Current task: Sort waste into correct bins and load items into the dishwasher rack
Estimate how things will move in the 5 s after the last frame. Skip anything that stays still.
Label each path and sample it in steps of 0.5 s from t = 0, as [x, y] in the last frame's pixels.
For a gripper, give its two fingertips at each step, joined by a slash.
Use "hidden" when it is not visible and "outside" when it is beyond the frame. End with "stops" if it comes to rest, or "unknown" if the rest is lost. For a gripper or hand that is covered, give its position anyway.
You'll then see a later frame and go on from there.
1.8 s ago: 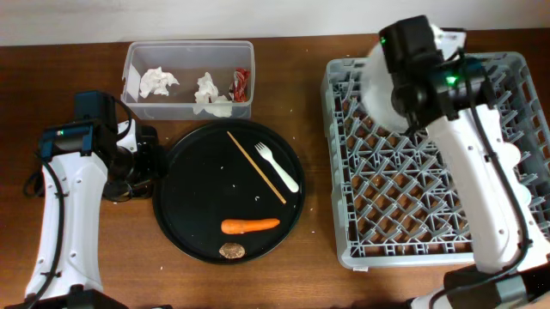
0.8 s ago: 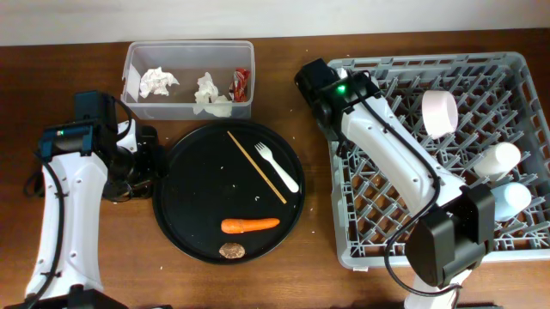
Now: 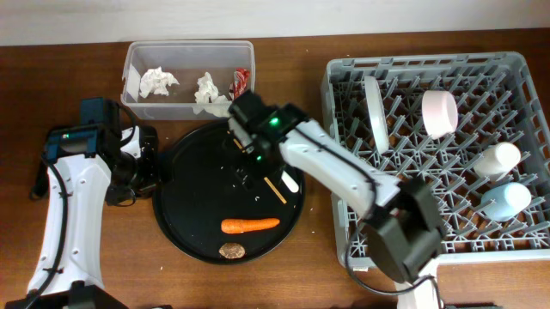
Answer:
wooden chopstick: [257, 167] [259, 172] [272, 179] [315, 189] [353, 197] [343, 192] stops
robot's right gripper: [245, 179]/[273, 160] [254, 181]/[263, 174] [262, 164]/[262, 164] [357, 163]/[358, 163] [349, 198]/[357, 197] [295, 158]/[318, 148] [262, 167]/[285, 154] [259, 162]/[272, 155] [271, 164]/[275, 162] [270, 175]/[283, 167] [271, 170]/[281, 165]

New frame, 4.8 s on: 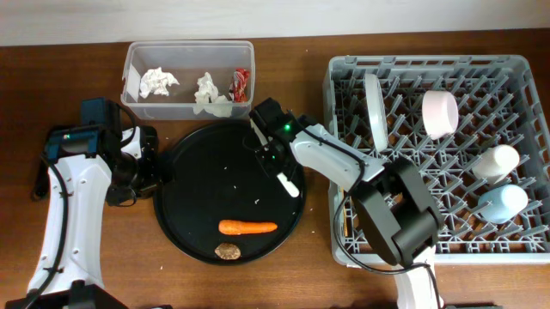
white plastic fork: [278, 173] [278, 173] [289, 181] [345, 167] [352, 197] [344, 201] stops
orange carrot: [247, 227] [247, 227] [236, 232] [229, 234] [229, 234] [229, 234] [226, 234] [201, 224] [144, 201] [86, 179] [85, 179]
brown food scrap: [228, 251] [228, 251] [211, 248] [202, 246] [202, 246] [202, 246] hidden hidden hidden [202, 234] [203, 235]
robot's left gripper: [138, 193]/[177, 178] [138, 193]/[177, 178] [138, 193]/[177, 178] [138, 193]/[177, 178] [138, 194]/[177, 179] [169, 200]/[208, 187] [220, 254]/[250, 227] [222, 216]/[229, 212] [90, 173]/[92, 166] [87, 188]/[99, 156] [186, 233]/[223, 212]
robot's right gripper: [274, 164]/[274, 164] [257, 162]/[278, 152] [270, 163]/[271, 163] [343, 164]/[344, 164] [344, 179]/[351, 176] [362, 186]/[408, 178] [380, 183]/[427, 182] stops

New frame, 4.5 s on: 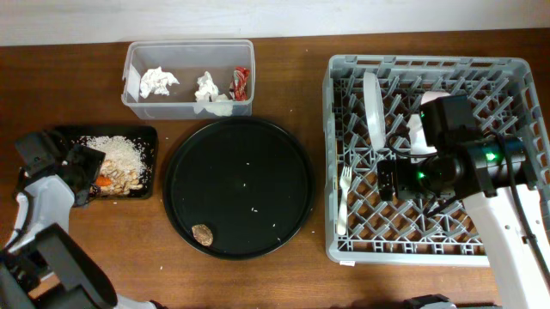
brown food scrap: [202, 234] [203, 235] [205, 236] [209, 238] hidden hidden hidden hidden [130, 174] stops
robot's left gripper: [87, 188]/[99, 156] [186, 233]/[223, 212] [190, 238]/[226, 218] [204, 231]/[213, 226] [112, 166]/[118, 159] [159, 167]/[183, 154] [147, 212]/[195, 208] [130, 226]/[181, 221] stops
robot's right gripper: [380, 185]/[428, 184] [380, 186]/[428, 184] [380, 186]/[428, 185] [380, 187]/[428, 185] [380, 187]/[428, 185] [363, 168]/[407, 167] [408, 194]/[457, 198] [409, 214]/[459, 217] [386, 189]/[433, 182] [380, 190]/[425, 184] [381, 190]/[425, 184]

